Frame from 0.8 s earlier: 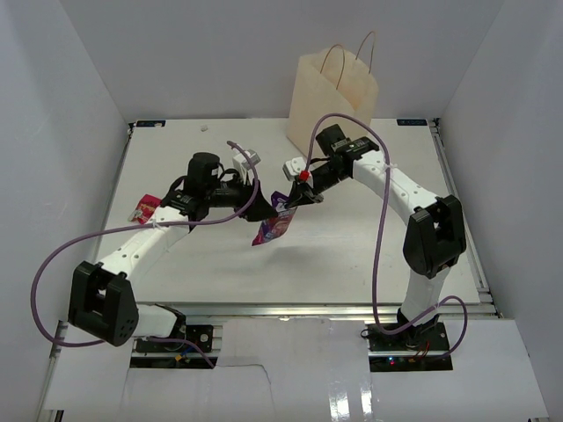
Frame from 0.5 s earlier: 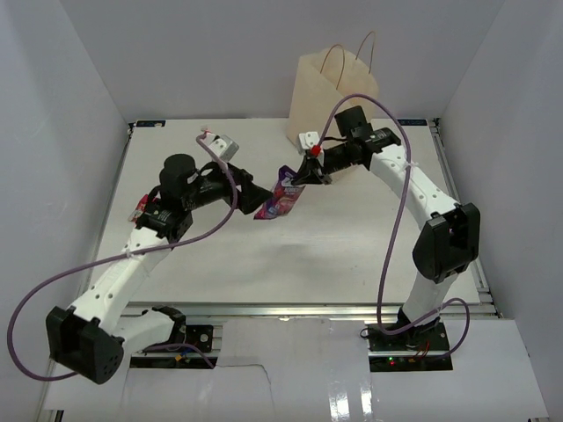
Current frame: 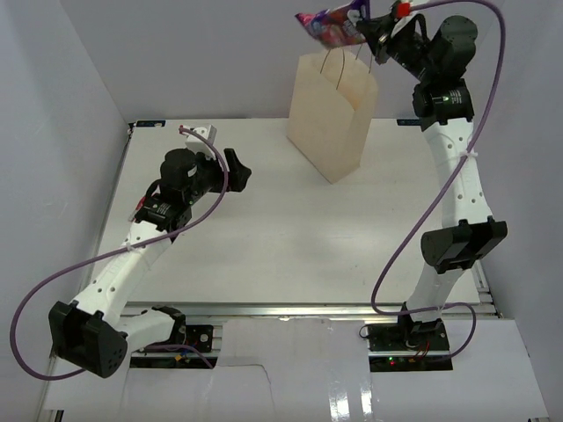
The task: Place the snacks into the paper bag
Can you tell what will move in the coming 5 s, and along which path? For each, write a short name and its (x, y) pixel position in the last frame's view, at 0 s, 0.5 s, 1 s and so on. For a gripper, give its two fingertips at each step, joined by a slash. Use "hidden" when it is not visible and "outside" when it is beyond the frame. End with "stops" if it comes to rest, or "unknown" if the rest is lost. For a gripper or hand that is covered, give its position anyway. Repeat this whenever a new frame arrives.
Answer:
purple snack bag: (335, 25) (349, 18) (346, 51) hidden hidden hidden hidden hidden hidden hidden hidden
small red snack packet: (146, 208) (146, 208) (146, 208) hidden (150, 210) (150, 210) (154, 209) (166, 206) (223, 189) (277, 183) (282, 178)
robot's left gripper: (223, 167)/(250, 169) (217, 174)/(244, 174) (210, 180)/(237, 176) (180, 196)/(203, 181) (143, 213)/(161, 192) (131, 227)/(142, 203) (135, 224)/(144, 207) (148, 212)/(148, 212) (219, 193)/(219, 193) (271, 185)/(271, 185) (274, 185)/(277, 182)
robot's right gripper: (356, 23)/(356, 23) (375, 11)/(376, 11) (359, 63)/(362, 62) (348, 70)/(374, 56) (349, 166)/(362, 143) (341, 212)/(350, 194) (337, 212)/(345, 195) (325, 222)/(329, 203) (296, 199)/(306, 194) (280, 186)/(289, 190) (287, 188)/(287, 188)

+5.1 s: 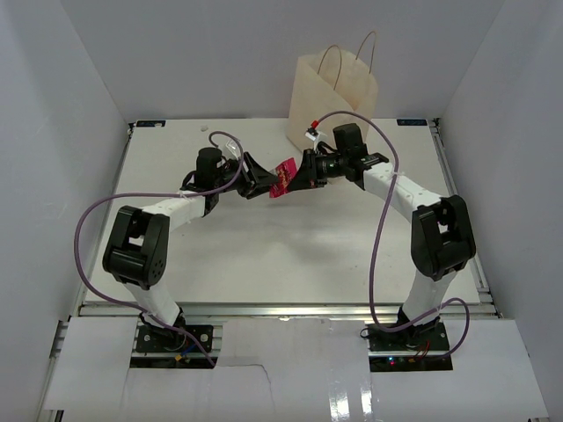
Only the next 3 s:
small red snack packet: (283, 178) (306, 129) (376, 29) (356, 82) hidden hidden hidden
robot's left gripper: (273, 187)/(280, 179) (241, 153)/(255, 149) (230, 165)/(247, 161) (217, 158)/(238, 156) stops
robot's right gripper: (287, 188)/(288, 188) (314, 135)/(314, 135) (376, 50)/(377, 50) (355, 83)/(368, 76) (380, 92)/(408, 81) (389, 184)/(417, 182) (399, 176)/(430, 174)

